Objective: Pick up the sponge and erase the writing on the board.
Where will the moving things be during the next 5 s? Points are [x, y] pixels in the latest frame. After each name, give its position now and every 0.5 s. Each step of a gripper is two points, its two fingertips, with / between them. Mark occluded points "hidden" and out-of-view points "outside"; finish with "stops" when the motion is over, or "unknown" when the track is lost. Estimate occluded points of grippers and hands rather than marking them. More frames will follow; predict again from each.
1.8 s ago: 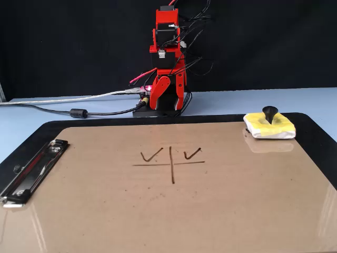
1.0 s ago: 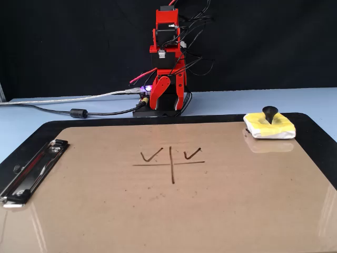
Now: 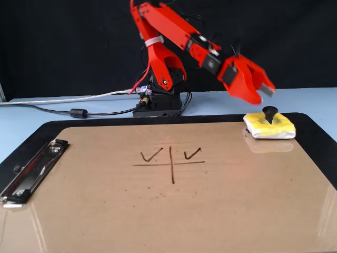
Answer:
yellow sponge with black knob: [270, 125] [270, 125] [264, 123] [225, 117] [164, 121] [144, 153] [146, 152] [152, 137] [153, 138] [159, 149] [166, 151]
red robot gripper: [260, 103]/[274, 93] [271, 125]/[283, 114] [273, 123]/[281, 115] [231, 118]/[240, 114] [157, 124]/[169, 124] [132, 155]/[143, 156] [134, 153]/[145, 154] [142, 138]/[151, 139] [143, 139]/[154, 140] [150, 152]/[162, 152] [159, 154]/[171, 154]

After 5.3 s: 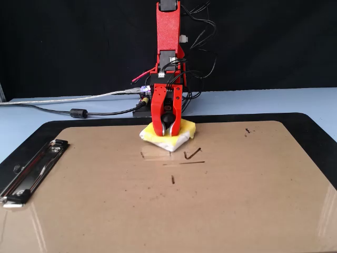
yellow sponge with black knob: [168, 133] [168, 129] [159, 132] [148, 136] [142, 139] [159, 137] [176, 134] [185, 142] [187, 139] [202, 139] [230, 123]
red robot gripper: [162, 135]/[172, 135] [162, 132]/[172, 132] [151, 133]/[161, 134] [138, 137]/[148, 138] [131, 139]/[141, 141] [151, 138]/[161, 139] [171, 138]/[181, 137] [181, 146]/[191, 144] [183, 143]/[194, 141] [202, 143]/[212, 140] [236, 125]/[246, 120]

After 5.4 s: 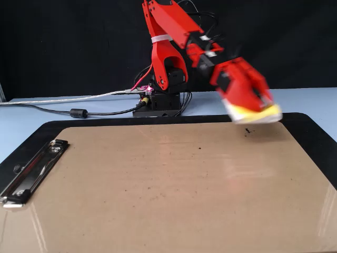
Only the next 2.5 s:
yellow sponge with black knob: [253, 109] [264, 124] stops
red robot gripper: [263, 110]/[272, 104] [276, 129]/[284, 122] [260, 83]/[275, 74] [218, 94]/[236, 89] [176, 105]/[198, 103] [151, 112]/[175, 112]

